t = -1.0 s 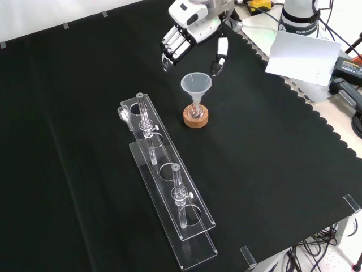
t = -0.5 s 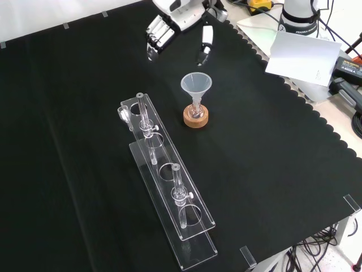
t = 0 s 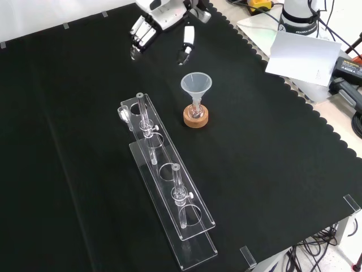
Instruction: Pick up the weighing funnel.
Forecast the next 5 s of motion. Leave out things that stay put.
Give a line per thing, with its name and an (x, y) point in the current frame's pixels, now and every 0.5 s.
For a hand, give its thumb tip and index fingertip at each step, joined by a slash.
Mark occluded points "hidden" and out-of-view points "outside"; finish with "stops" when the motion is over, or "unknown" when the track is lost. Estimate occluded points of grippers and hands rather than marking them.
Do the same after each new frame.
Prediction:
white five-fingered robot hand: (180, 63)/(135, 58) (164, 75)/(122, 74) (152, 89)/(112, 91) (150, 97)/(111, 101) (150, 103)/(111, 108) (148, 105)/(112, 111) (147, 107)/(111, 114) (146, 109)/(111, 116) stops

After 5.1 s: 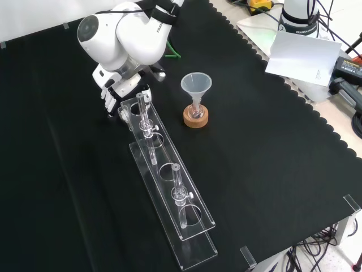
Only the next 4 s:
small clear glass weighing funnel: (125, 116) (125, 116) (125, 116) (126, 116) (127, 116) (127, 116) (127, 112) (128, 108) (128, 105)
white five-fingered robot hand: (145, 111)/(111, 118) (143, 110)/(111, 117) (141, 110)/(113, 116) (139, 110)/(116, 115) (136, 110)/(119, 113) (136, 112)/(119, 116) (136, 108)/(119, 111) (136, 105)/(118, 106) (136, 103)/(118, 103)

